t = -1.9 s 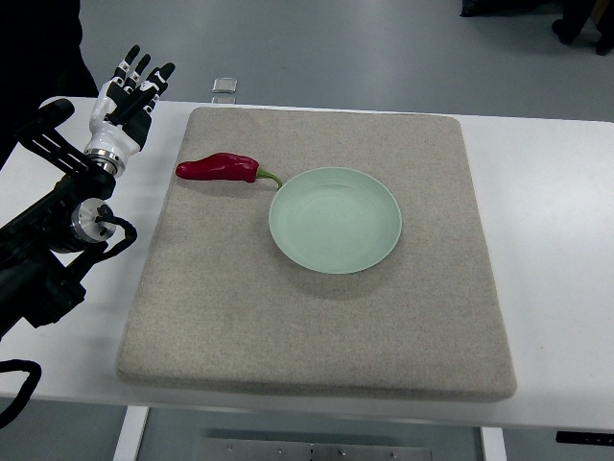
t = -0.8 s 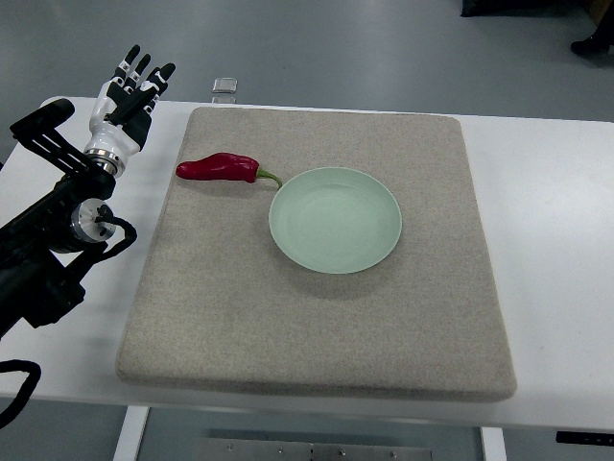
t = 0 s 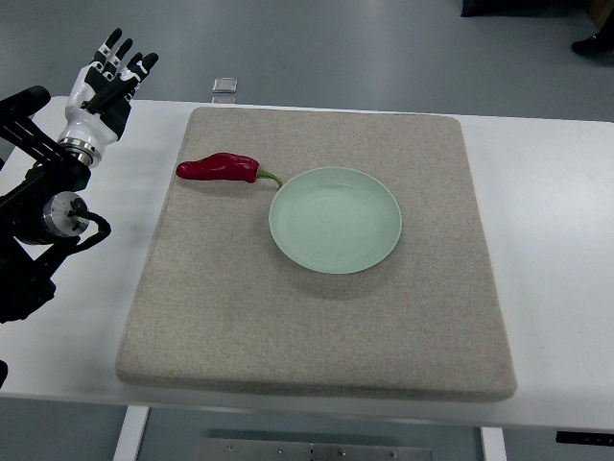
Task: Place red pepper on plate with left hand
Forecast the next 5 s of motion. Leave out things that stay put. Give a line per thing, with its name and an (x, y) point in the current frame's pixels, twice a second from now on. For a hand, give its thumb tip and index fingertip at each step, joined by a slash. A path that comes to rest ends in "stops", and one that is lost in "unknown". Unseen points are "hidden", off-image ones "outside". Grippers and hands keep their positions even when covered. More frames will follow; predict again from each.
five-fingered robot hand: (156, 55)/(120, 30) (168, 65)/(132, 35) (167, 68)/(131, 35) (182, 76)/(147, 29) (214, 119)/(187, 54) (228, 158)/(220, 83) (217, 164)/(220, 92) (207, 170)/(221, 102) (225, 169)/(243, 107) (222, 173)/(243, 114) (222, 178)/(245, 126)

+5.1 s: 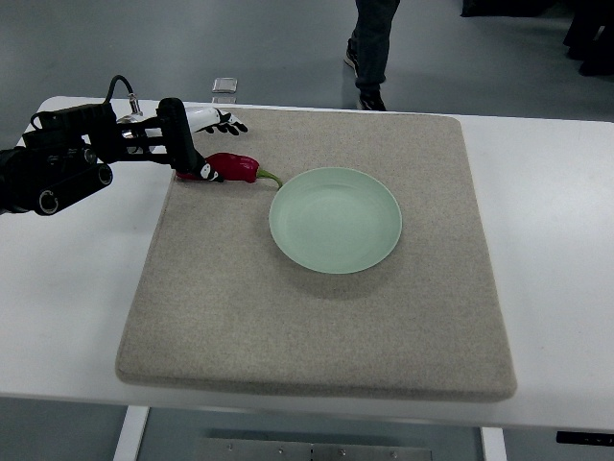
red pepper: (224, 168) (224, 168) (224, 168) (224, 167) (226, 165) (237, 155) (269, 145) (323, 161) (331, 183) (338, 203) (334, 204)
five-fingered robot hand: (223, 180)/(247, 130) (228, 177)/(248, 145) (229, 177)/(249, 151) (230, 177)/(248, 153) (233, 174)/(248, 152) (243, 164)/(257, 143) (273, 155)/(289, 134) (323, 172)/(341, 152) (330, 193)/(350, 174) (336, 212)/(358, 195) (333, 214)/(354, 197)

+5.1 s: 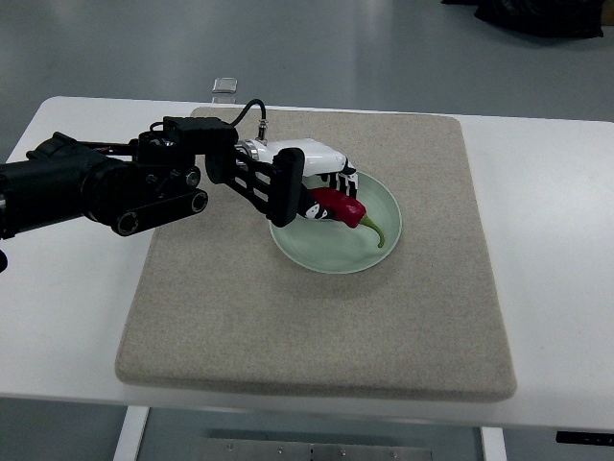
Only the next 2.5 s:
five-fingered robot hand: (333, 214)/(353, 197) (335, 177)/(349, 131) (336, 139)/(344, 66) (294, 80)/(274, 11) (222, 53)/(185, 12) (183, 57)/(146, 36)

